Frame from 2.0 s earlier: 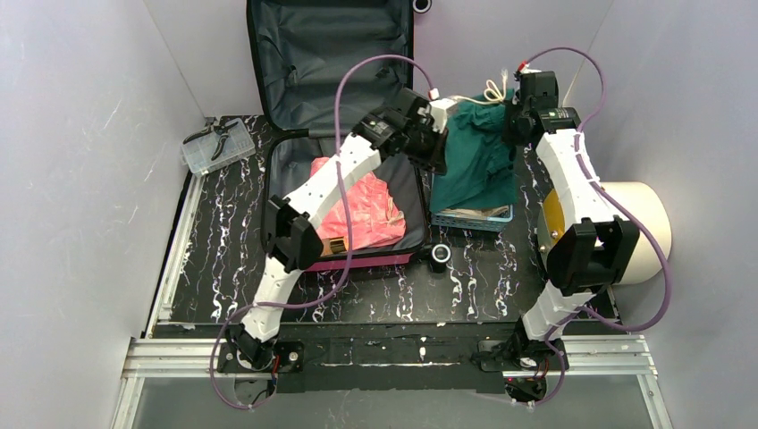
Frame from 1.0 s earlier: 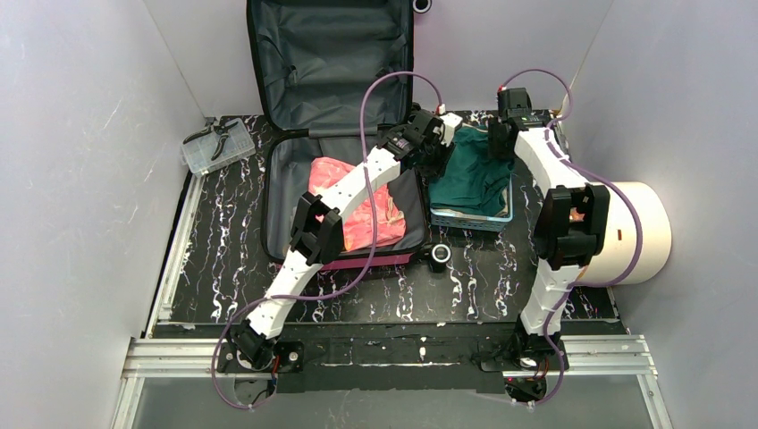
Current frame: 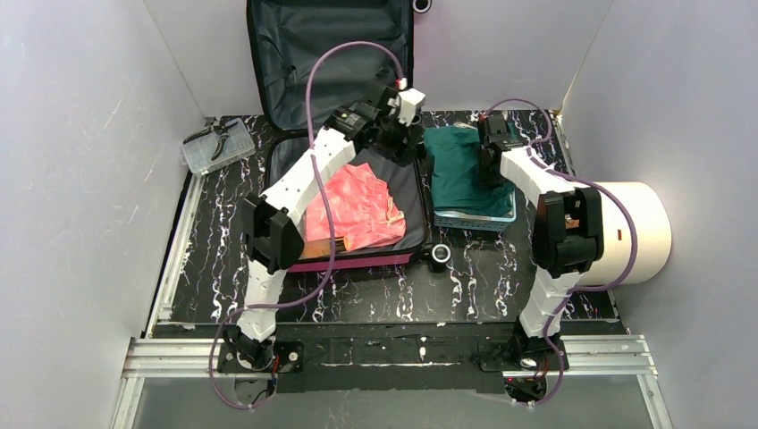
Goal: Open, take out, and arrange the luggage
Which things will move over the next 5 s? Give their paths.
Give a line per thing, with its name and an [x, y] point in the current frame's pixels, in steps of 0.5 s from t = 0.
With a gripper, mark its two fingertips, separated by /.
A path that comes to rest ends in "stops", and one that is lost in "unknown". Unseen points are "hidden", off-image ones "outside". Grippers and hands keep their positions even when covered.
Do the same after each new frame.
pink garment: [354, 207] [354, 207] [354, 207] [353, 207] [353, 207] [353, 190] [359, 170] [388, 152] [450, 162] [485, 168] [482, 169]
robot's left gripper: [393, 147]/[411, 160] [316, 181]/[343, 186] [307, 197]/[332, 199] [313, 205]/[336, 205] [328, 204]/[328, 204] [327, 169]/[327, 169] [327, 168]/[327, 168] [334, 169]/[334, 169] [389, 128]/[389, 128] [462, 158]/[462, 158] [455, 153]/[455, 153]
robot's right gripper: [490, 183]/[496, 182] [394, 161]/[421, 156] [371, 201]/[397, 199] [364, 198]/[381, 200] [365, 196]/[366, 196] [366, 156]/[366, 156] [373, 156]/[374, 156] [380, 159]/[381, 159] [436, 94]/[437, 94] [518, 138]/[519, 139] [506, 148]/[506, 148]

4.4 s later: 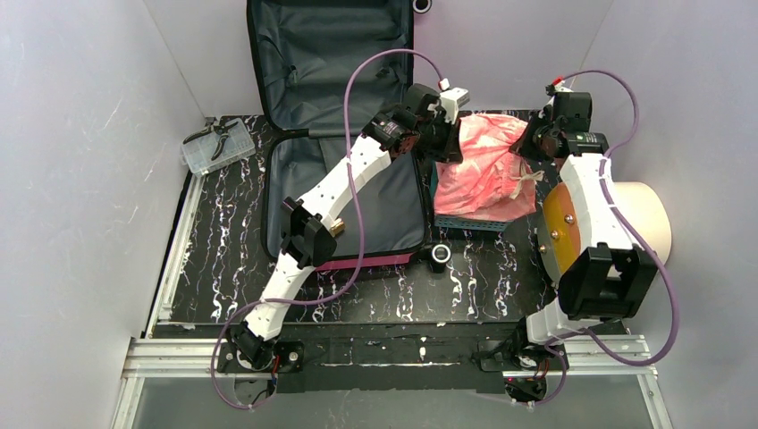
robot's left gripper: [461, 158]/[461, 158] [452, 158]/[452, 158] [433, 147]/[444, 156] [426, 118]/[440, 132] [382, 141]/[398, 151] [370, 140]/[388, 150] [358, 152]/[379, 171] [339, 183]/[357, 207] [333, 197]/[350, 221] stops
robot's right gripper: [516, 149]/[516, 149] [506, 151]/[506, 151] [503, 136]/[524, 140] [490, 136]/[505, 136] [440, 143]/[443, 142] [436, 144]/[450, 143] [491, 149]/[527, 143] [538, 172]/[569, 164] [532, 195]/[549, 183] [555, 222]/[574, 210] [562, 237]/[570, 221]

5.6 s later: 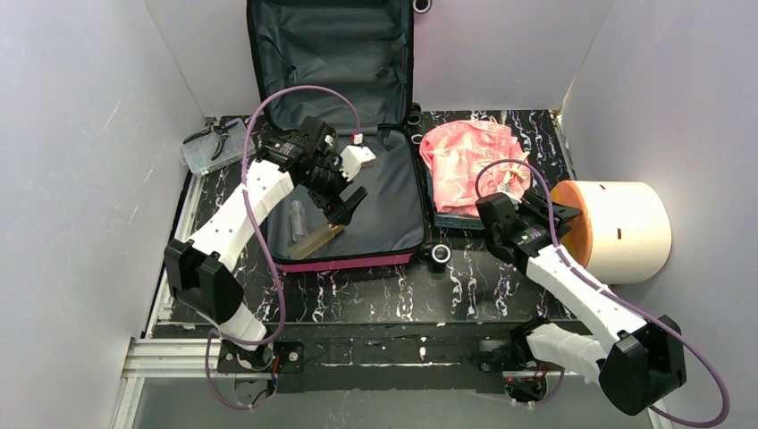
amber bottle with gold cap: [316, 238] [316, 238] [316, 238] [316, 238] [316, 238] [316, 238] [316, 238] [312, 236] [309, 235] [325, 205] [342, 172]
orange drawer: [573, 220] [573, 220] [573, 220] [571, 219] [561, 214] [551, 213] stops
robot's left gripper: [335, 196]/[351, 222] [338, 198]/[353, 223] [339, 199]/[353, 223] [340, 199]/[354, 224] [340, 199]/[354, 224] [340, 199]/[354, 224] [312, 200]/[330, 222] [317, 222]/[331, 242] [325, 225]/[330, 232] [335, 156]/[345, 160] [341, 131]/[350, 131]
robot's right gripper: [569, 226]/[579, 210] [562, 220]/[568, 208] [566, 223]/[571, 211] [568, 218]/[571, 212] [540, 207]/[543, 201] [521, 207]/[524, 201] [493, 186]/[513, 162] [442, 170]/[472, 148] [436, 176]/[465, 153] [404, 164]/[436, 145] [339, 139]/[364, 131]

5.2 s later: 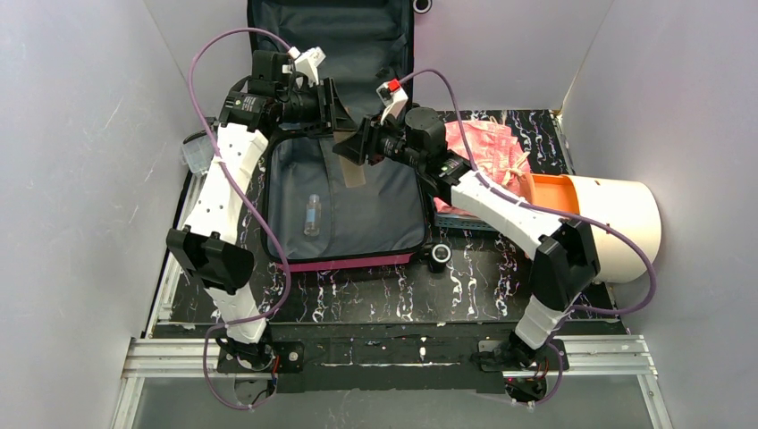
amber bottle with gold cap: [349, 158] [417, 163] [534, 175] [552, 195] [561, 206] [558, 206] [539, 216] [538, 221] [539, 222] [542, 215] [544, 217]
robot's left gripper: [348, 128]/[357, 127] [330, 108]/[357, 112] [312, 135]/[338, 142] [305, 143]/[330, 152] [307, 149]/[331, 156] stops
robot's right gripper: [334, 147]/[345, 144] [363, 146]/[379, 141] [526, 164]/[548, 163] [548, 179]/[571, 178] [557, 192]/[579, 191] [548, 191]/[570, 189] [523, 209]/[544, 204] [537, 207]/[559, 203] [537, 207]/[564, 202] [533, 175]/[551, 173] [488, 205]/[501, 198]

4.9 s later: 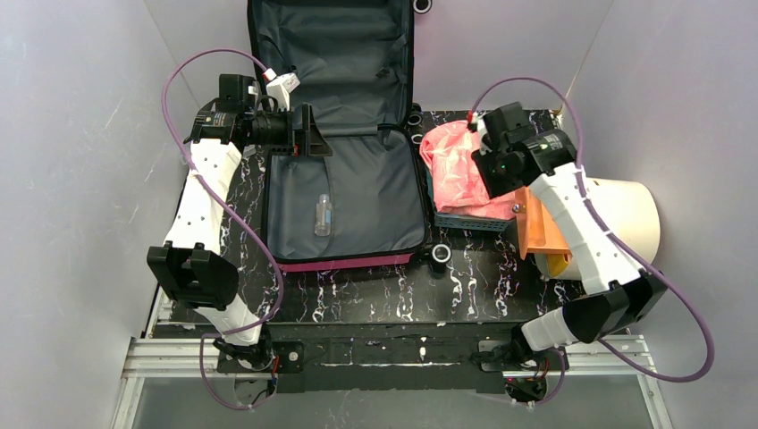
orange drawer: [546, 216] [552, 215] [562, 214] [570, 213] [570, 213] [570, 213] [570, 213] [570, 213] [570, 213] [569, 213] [565, 209]
robot's right gripper: [490, 193]/[501, 189] [501, 216]/[517, 205] [532, 209]/[546, 197] [559, 213]/[573, 202] [542, 213]/[555, 200] [539, 229]/[545, 208] [545, 234]/[551, 214] [551, 241]/[554, 221] [553, 235]/[555, 219] [552, 233]/[554, 224] [523, 224]/[524, 215]

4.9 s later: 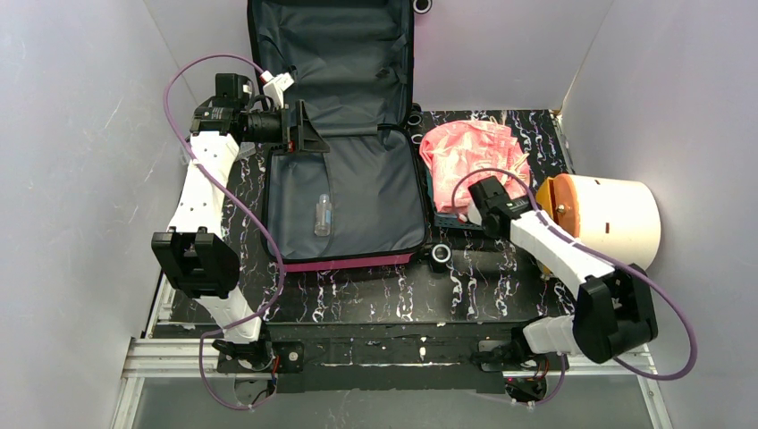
small clear bottle: [322, 214] [322, 214] [322, 214] [321, 214] [320, 214] [336, 162] [335, 115] [341, 108] [356, 111] [423, 129] [516, 194]
robot's left gripper: [310, 149]/[327, 149] [310, 149]/[327, 150] [305, 190]/[329, 198] [305, 216]/[329, 229] [324, 217]/[330, 219] [339, 163]/[347, 165] [335, 112]/[341, 113] [342, 113]/[347, 112] [338, 120]/[354, 120] [319, 143]/[341, 153] [319, 156]/[341, 165]
robot's right gripper: [538, 227]/[540, 218] [510, 222]/[512, 212] [499, 225]/[508, 191] [480, 203]/[499, 170] [482, 213]/[498, 180] [417, 165]/[449, 142] [342, 129]/[362, 125] [331, 133]/[344, 129] [336, 135]/[347, 132] [477, 145]/[497, 143] [530, 209]/[551, 204]

